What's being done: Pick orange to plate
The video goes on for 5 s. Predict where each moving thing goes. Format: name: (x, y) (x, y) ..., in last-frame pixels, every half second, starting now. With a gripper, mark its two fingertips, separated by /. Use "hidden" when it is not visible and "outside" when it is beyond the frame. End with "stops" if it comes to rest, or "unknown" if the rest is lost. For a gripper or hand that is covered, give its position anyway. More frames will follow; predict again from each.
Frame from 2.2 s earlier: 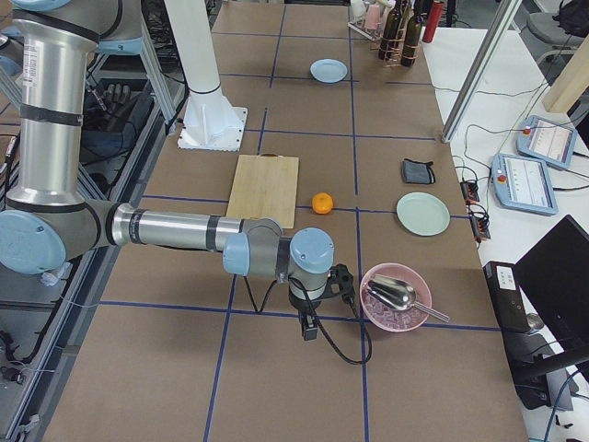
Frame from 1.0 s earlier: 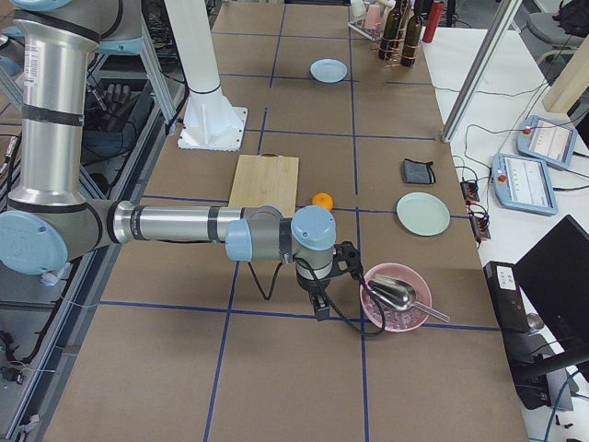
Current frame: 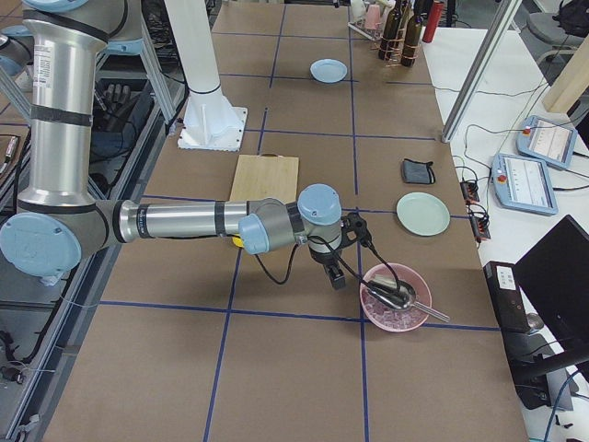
light blue plate: (329, 70) (329, 70) (329, 70) (329, 70) (329, 71) (329, 71) (329, 72) (337, 84) (335, 111) (333, 128) (331, 132)
robot's left gripper: (343, 0)/(335, 7) (339, 28)/(335, 35) (333, 48)/(332, 53) (331, 55)/(330, 60) (330, 59)/(329, 63) (330, 62)/(330, 62) (330, 62)/(330, 62) (339, 78)/(339, 79) (335, 107)/(335, 107) (333, 117)/(333, 117) (331, 118)/(331, 120)

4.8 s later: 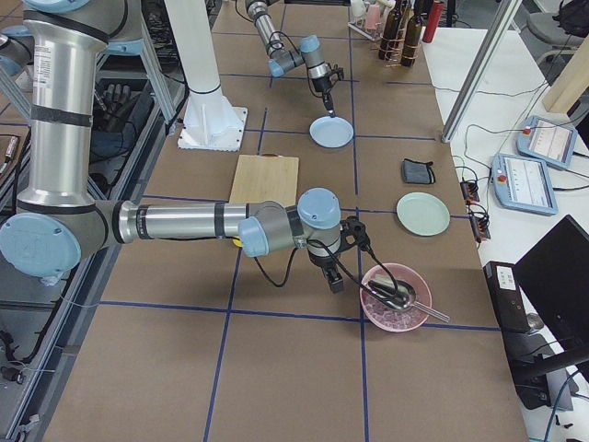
orange: hidden hidden hidden hidden (322, 203) (322, 203) (322, 203) (322, 203) (322, 203) (324, 200) (329, 184)
robot's left gripper: (332, 119)/(331, 119) (331, 111)/(330, 116) (339, 64)/(333, 72) (342, 17)/(338, 25) outside outside stops
robot's right gripper: (321, 259)/(334, 287) (323, 256)/(336, 284) (333, 239)/(346, 267) (348, 207)/(359, 233) (358, 171)/(367, 194) (348, 159)/(356, 179) (330, 176)/(336, 195) (320, 186)/(325, 204) (318, 194)/(323, 212) (317, 197)/(322, 214) (322, 186)/(326, 200)

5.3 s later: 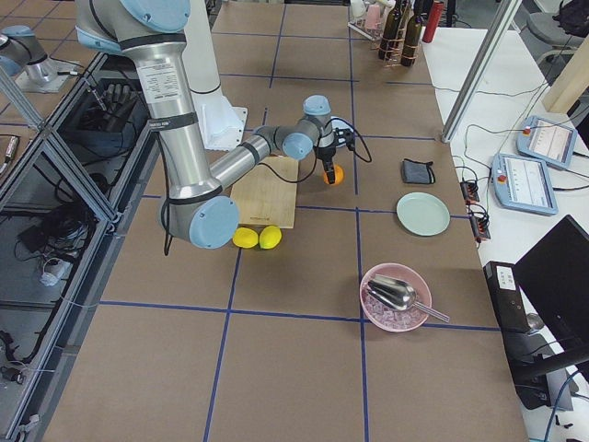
orange: (333, 174) (333, 159) (333, 145) (332, 130) hidden hidden hidden (332, 130) stops
robot's right gripper: (330, 160)/(333, 174) (334, 130)/(335, 142) (333, 124)/(332, 133) (330, 127)/(329, 136) (336, 119)/(335, 131) (356, 133)/(358, 148) (367, 183)/(380, 202) (336, 251)/(351, 276) (317, 282)/(327, 311) (312, 281)/(320, 312) (312, 280)/(320, 311)

